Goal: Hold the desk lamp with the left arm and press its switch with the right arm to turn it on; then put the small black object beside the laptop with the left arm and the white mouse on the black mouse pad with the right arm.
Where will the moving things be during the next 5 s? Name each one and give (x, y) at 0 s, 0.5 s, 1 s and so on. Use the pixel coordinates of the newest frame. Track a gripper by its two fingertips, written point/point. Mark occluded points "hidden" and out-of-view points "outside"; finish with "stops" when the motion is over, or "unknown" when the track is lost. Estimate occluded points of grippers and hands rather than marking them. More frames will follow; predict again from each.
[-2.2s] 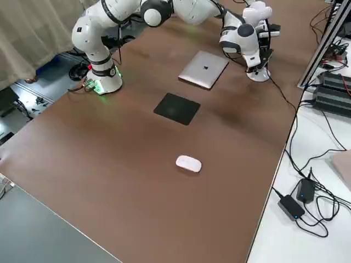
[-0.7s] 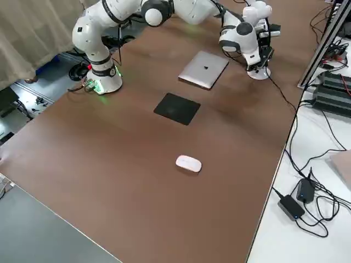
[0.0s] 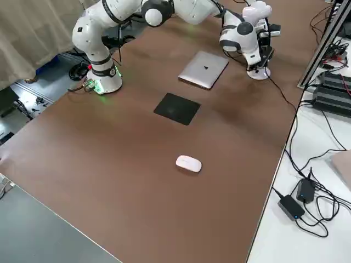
left gripper: (250, 71)/(251, 69) (252, 68)/(253, 67) (252, 70)/(253, 68) (252, 72)/(253, 70) (252, 73)/(253, 71) (252, 72)/(253, 71) (252, 71)/(253, 70) (253, 70)/(254, 69) (251, 74)/(252, 72) (245, 83)/(246, 81) (239, 93)/(240, 91)

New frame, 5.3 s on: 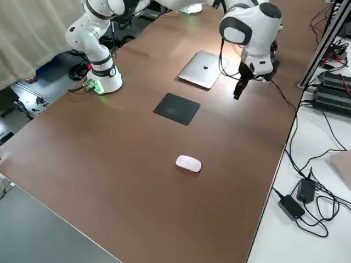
white mouse: (189, 163) (189, 163) (189, 163) (189, 163) (189, 163) (189, 163) (189, 161) (190, 157) (197, 114) (191, 104) (184, 104)
left gripper: (236, 99)/(237, 97) (209, 126)/(210, 123) (181, 152)/(184, 150) (180, 157)/(184, 151) (184, 163)/(187, 155) (187, 170)/(191, 160) (189, 170)/(193, 160) (190, 166)/(194, 156) (197, 123)/(201, 113) (190, 111)/(194, 102) (183, 110)/(187, 102)
right gripper: outside outside (276, 19)/(270, 16) (275, 13)/(272, 10) (275, 18)/(273, 14) (275, 27)/(275, 21) (275, 30)/(276, 24) stops

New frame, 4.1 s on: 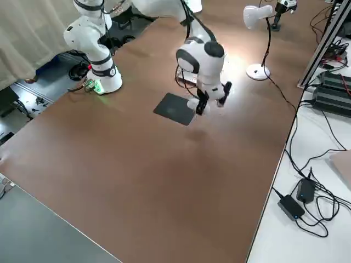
white mouse: (199, 106) (190, 104) (184, 104) (182, 106) (181, 107) stops
small black box: (275, 28) (275, 28) (272, 26) (261, 28) (244, 34) (228, 39) (223, 42) (226, 44) stops
left gripper: (199, 115)/(202, 104) (188, 111)/(192, 102) (182, 111)/(186, 102) (183, 109)/(187, 101) (187, 105)/(190, 98) (192, 101)/(194, 94) (196, 86)/(198, 80) (200, 63)/(202, 58) (202, 49)/(203, 45) (201, 48)/(202, 45) (198, 50)/(199, 46)
right gripper: (274, 30)/(276, 25) (274, 30)/(276, 25) (272, 28)/(274, 23) (260, 31)/(262, 25) (244, 36)/(245, 30) (227, 41)/(229, 36) (223, 44)/(225, 39) (227, 46)/(229, 40) (237, 37)/(238, 32) (253, 13)/(255, 9) outside

